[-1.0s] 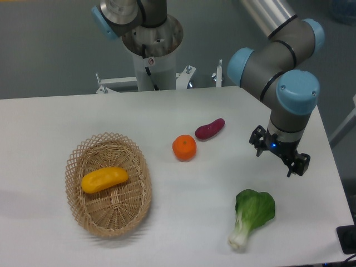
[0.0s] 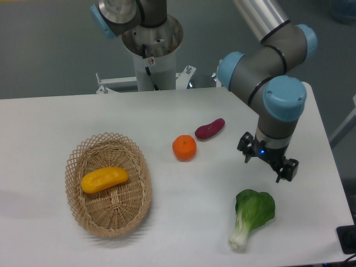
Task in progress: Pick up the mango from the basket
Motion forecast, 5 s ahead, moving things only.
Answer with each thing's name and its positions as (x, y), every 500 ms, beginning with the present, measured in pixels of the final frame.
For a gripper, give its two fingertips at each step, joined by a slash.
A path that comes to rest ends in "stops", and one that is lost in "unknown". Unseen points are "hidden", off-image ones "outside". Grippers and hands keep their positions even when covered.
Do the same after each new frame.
yellow mango: (104, 180) (104, 180) (104, 180) (104, 180) (104, 180) (104, 180) (104, 180) (107, 180) (127, 182) (170, 183) (213, 178)
gripper: (279, 179)/(250, 161) (257, 190)/(227, 174) (230, 196)/(202, 179) (184, 198)/(160, 177) (140, 189)/(122, 166) (122, 186)/(106, 162) (119, 187)/(103, 165) (111, 180)/(108, 174) (134, 181)/(130, 176) (177, 184)/(171, 180) (226, 177)/(220, 173)

